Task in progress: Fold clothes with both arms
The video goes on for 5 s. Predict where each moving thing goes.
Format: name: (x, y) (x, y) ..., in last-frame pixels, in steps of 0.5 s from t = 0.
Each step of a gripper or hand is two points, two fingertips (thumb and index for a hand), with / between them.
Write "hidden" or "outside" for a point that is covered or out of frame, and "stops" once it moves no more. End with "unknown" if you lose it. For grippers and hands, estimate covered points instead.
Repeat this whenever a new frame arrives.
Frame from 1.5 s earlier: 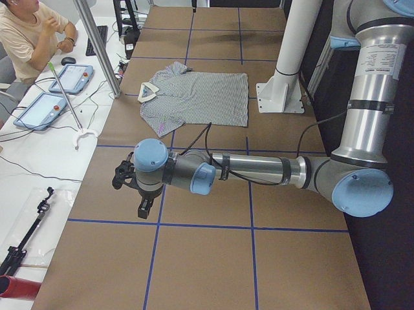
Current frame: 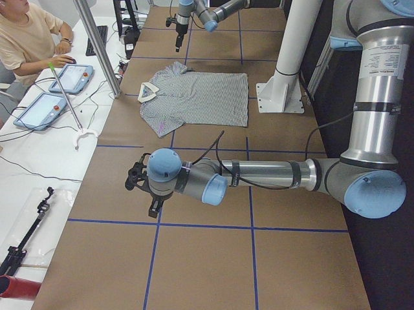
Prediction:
hand on the left: (67, 63)/(75, 60) (67, 63)/(74, 60) (66, 63)/(74, 60) (64, 62)/(71, 58) (61, 58)/(67, 55) (51, 57)/(56, 56) (35, 58)/(40, 60) (27, 61)/(32, 63) (21, 65)/(27, 66) outside outside
hand on the right: (57, 48)/(58, 54) (50, 51)/(51, 57) (43, 54)/(45, 59) (48, 57)/(52, 61) (52, 56)/(58, 60) (50, 57)/(56, 61) (45, 61)/(49, 65) (35, 62)/(40, 65) (25, 62)/(30, 65) outside outside
robot's left gripper: (156, 211)/(165, 188) (155, 207)/(164, 184) (156, 205)/(164, 182) (157, 205)/(165, 182) (157, 205)/(165, 183) (157, 204)/(165, 182) (157, 193)/(164, 172) (159, 155)/(163, 138) (162, 133)/(165, 121) (161, 138)/(163, 128) (160, 138)/(162, 130)
robot's right gripper: (178, 53)/(181, 47) (174, 61)/(179, 57) (175, 63)/(179, 59) (175, 63)/(177, 61) (175, 64)/(175, 64) (172, 76)/(172, 76) (165, 79)/(166, 79) (162, 75)/(167, 71) (171, 54)/(175, 51) (173, 51)/(177, 49) (173, 52)/(177, 49)

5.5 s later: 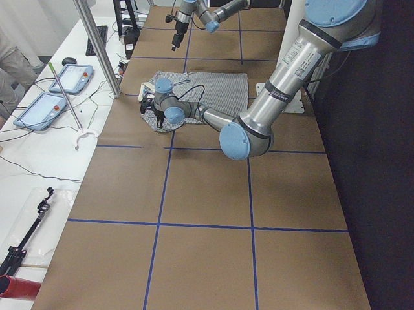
hand on the right: outside outside outside (12, 40)/(17, 46) (8, 43)/(11, 48) (5, 46)/(7, 50) outside outside outside outside outside
robot's left gripper: (160, 127)/(160, 127) (164, 106)/(164, 106) (162, 103)/(162, 103) (180, 93)/(180, 83) (198, 94)/(198, 81) (202, 96)/(201, 83) (202, 98)/(202, 85) (202, 98)/(202, 85) (202, 98)/(202, 85) (213, 100)/(211, 87) (236, 115)/(232, 103)
robot's right gripper: (174, 52)/(178, 49) (174, 52)/(178, 49) (175, 52)/(179, 49) (184, 53)/(188, 51) (219, 64)/(224, 61) (241, 72)/(246, 68) (244, 77)/(247, 74) (243, 78)/(246, 75) (243, 77)/(244, 75) (243, 75)/(243, 75) (241, 72)/(241, 72)

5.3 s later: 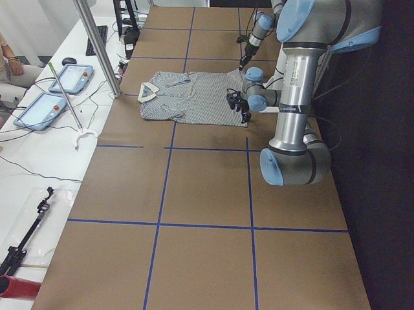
striped polo shirt: (194, 98) (194, 98) (194, 98) (194, 97) (195, 97) (195, 96) (196, 96) (193, 97) (184, 98) (180, 98) (178, 98)
hand on the left: outside outside outside (40, 78)/(45, 78) (45, 65)/(50, 63) (47, 59)/(52, 56) (48, 58)/(52, 55) (48, 57)/(52, 55) (46, 57)/(50, 57) stops
hand on the right: (12, 70)/(16, 75) outside outside outside (44, 57)/(49, 60) (44, 57)/(49, 60) (44, 56)/(50, 60) (44, 55)/(49, 58) (41, 52)/(46, 55) stops
robot's left gripper: (243, 123)/(238, 112) (249, 127)/(245, 117) (250, 128)/(246, 121) (249, 128)/(246, 122) (246, 121)/(246, 121) (254, 109)/(254, 109) (257, 103)/(257, 103) (217, 102)/(217, 102) (181, 110)/(181, 110) (160, 117)/(160, 117) (157, 119)/(157, 118)
robot's right gripper: (240, 71)/(240, 71) (240, 71)/(240, 71) (240, 71)/(240, 71) (240, 71)/(240, 71) (239, 71)/(240, 71) (241, 64)/(241, 64) (240, 57)/(241, 57) (213, 68)/(213, 68) (183, 65)/(183, 65) (168, 68)/(168, 68) (166, 71)/(166, 71)

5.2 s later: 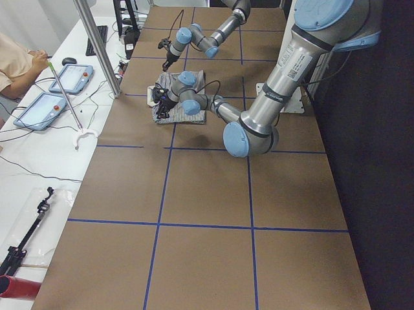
striped polo shirt: (178, 98) (178, 98) (178, 98) (178, 98) (178, 98) (183, 96) (203, 89) (220, 84) stops
robot's left gripper: (158, 118)/(158, 116) (168, 117)/(167, 112) (171, 117)/(170, 112) (172, 118)/(171, 113) (172, 119)/(171, 114) (173, 120)/(172, 114) (173, 119)/(172, 114) (174, 115)/(173, 110) (191, 106)/(190, 101) (222, 110)/(219, 104) (226, 113)/(223, 108)
robot's right gripper: (165, 71)/(166, 71) (174, 69)/(177, 67) (195, 73)/(199, 71) (202, 75)/(205, 73) (204, 75)/(205, 74) (205, 73)/(205, 73) (229, 67)/(229, 67) (264, 65)/(264, 64) (247, 61)/(250, 59) (220, 57)/(225, 55) (212, 59)/(217, 56)

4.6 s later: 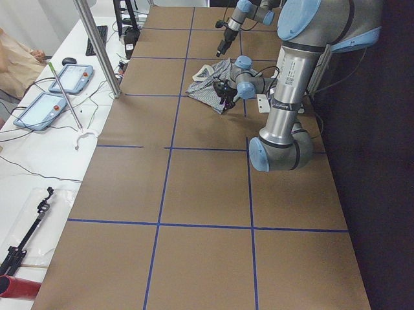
striped polo shirt: (220, 85) (219, 85) (219, 85) (209, 93) (199, 102) (191, 108) (184, 110) stops
hand on the left: (39, 59)/(44, 61) (40, 58)/(45, 59) (42, 56)/(46, 58) (42, 56)/(46, 58) (42, 57)/(46, 59) (29, 65)/(34, 66) (10, 78)/(14, 80) (19, 89)/(22, 91) (21, 85)/(24, 87) (20, 72)/(23, 75) (27, 64)/(31, 67)
robot's left gripper: (224, 111)/(221, 105) (226, 113)/(223, 107) (218, 110)/(218, 110) (200, 115)/(200, 115) (165, 117)/(165, 117) (141, 116)/(141, 115) (156, 123)/(155, 117) (163, 124)/(162, 118) (164, 124)/(163, 118) stops
robot's right gripper: (217, 58)/(222, 55) (212, 59)/(217, 56) (211, 59)/(217, 56) (211, 59)/(216, 56) (210, 58)/(215, 56) (210, 59)/(215, 57) (208, 75)/(213, 73) (213, 90)/(220, 87) (218, 96)/(225, 94) (220, 98)/(225, 96) (222, 99)/(224, 98)

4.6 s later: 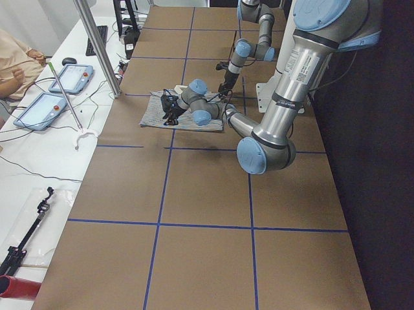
striped polo shirt: (184, 110) (184, 110) (184, 110) (187, 109) (189, 108) (190, 107) (190, 107) (191, 107) (192, 106) (194, 105) (196, 104)
hand on the left: (20, 70)/(23, 72) (29, 63)/(32, 65) (38, 57)/(42, 59) stops
robot's left gripper: (165, 125)/(164, 119) (165, 126)/(164, 121) (166, 125)/(165, 119) (195, 116)/(193, 110) (222, 116)/(219, 110) (233, 124)/(229, 118) (235, 126)/(231, 121) (232, 120)/(232, 120) (233, 112)/(233, 112) (235, 118)/(233, 115) (238, 120)/(234, 115)
robot's right gripper: (220, 99)/(225, 96) (222, 98)/(223, 98) (222, 96)/(222, 96) (223, 88)/(223, 88) (224, 87)/(224, 87) (224, 86)/(225, 86) (224, 86)/(225, 86) (224, 86)/(224, 86) (227, 83)/(227, 83) (232, 81)/(232, 81) (232, 81)/(232, 81)

